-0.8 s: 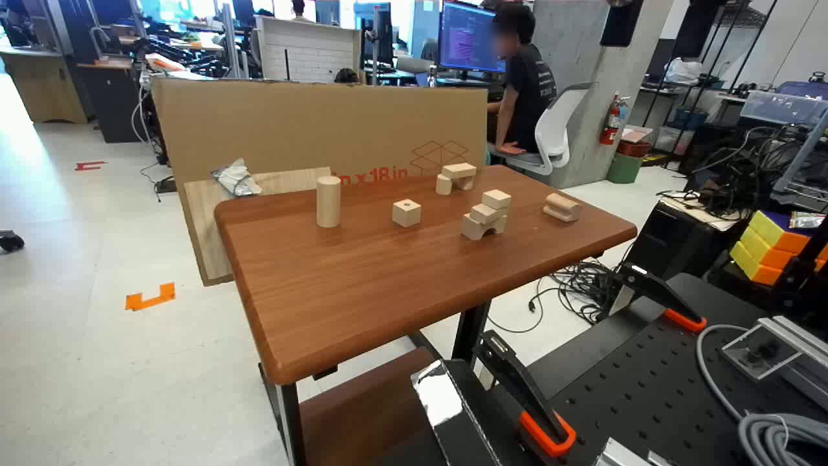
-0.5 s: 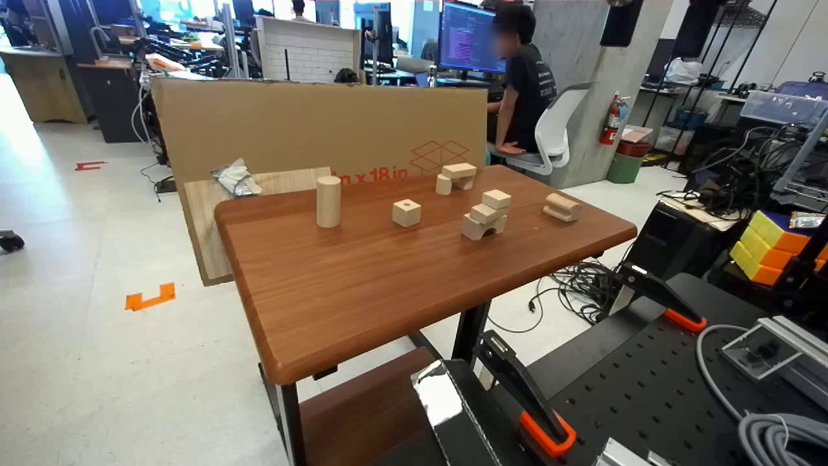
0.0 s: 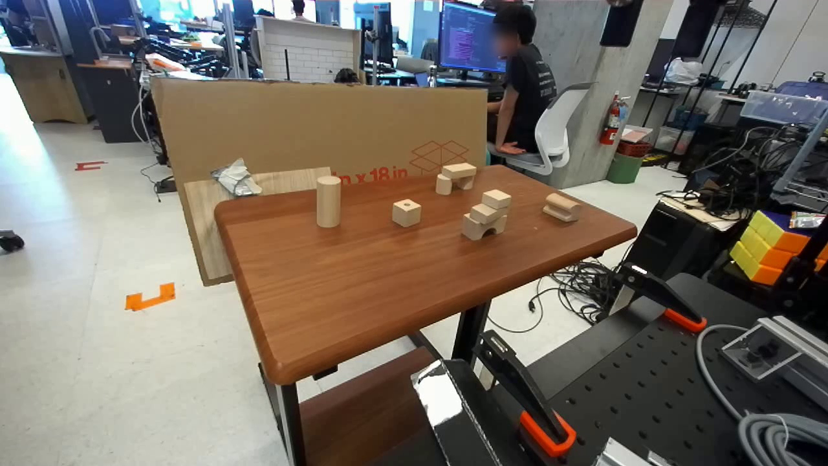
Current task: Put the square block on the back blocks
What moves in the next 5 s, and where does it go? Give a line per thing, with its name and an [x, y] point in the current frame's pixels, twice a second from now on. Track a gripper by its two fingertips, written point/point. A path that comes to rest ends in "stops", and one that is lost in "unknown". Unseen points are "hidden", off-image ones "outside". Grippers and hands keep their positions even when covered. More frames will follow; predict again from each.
wooden cube with hole: [406, 214] [406, 214] [406, 214] [406, 214] [406, 214] [406, 214] [406, 214] [407, 213] [411, 204] [402, 165] [420, 147]
gripper: [689, 53]/[624, 44] [623, 56]/[556, 47] [507, 88]/[442, 84] [472, 136]/[413, 142] [448, 168]/[392, 176] [435, 185]/[382, 197] [437, 196]/[387, 210] [433, 207]/[395, 218] [422, 208]/[405, 214] [412, 163]/[393, 167] [427, 139]/[409, 141]

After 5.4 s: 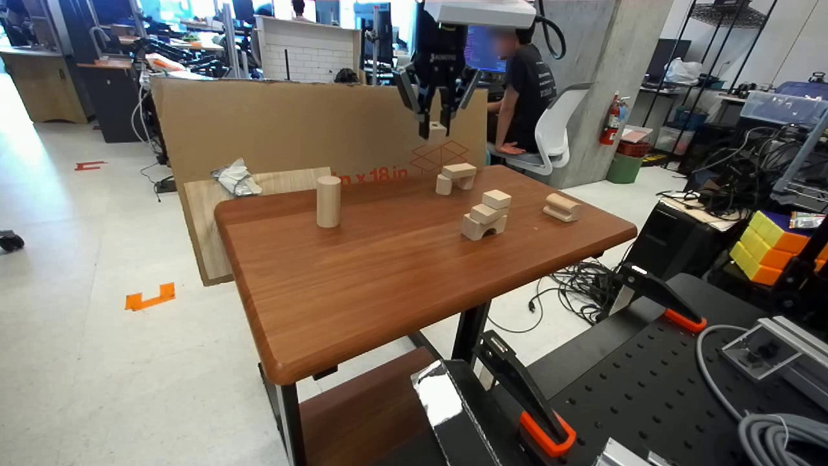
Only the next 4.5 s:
wooden cube with hole: [435, 133] [457, 133] [460, 142] [463, 151] [464, 155] stops
gripper: [443, 136]/[426, 138] [465, 135]/[448, 137] [468, 144]/[452, 146] [472, 154]/[456, 157] [472, 158]/[456, 161] [471, 157]/[455, 161] [474, 157]/[459, 160] [474, 160]/[459, 164] [474, 157]/[454, 161] [483, 127]/[442, 134]

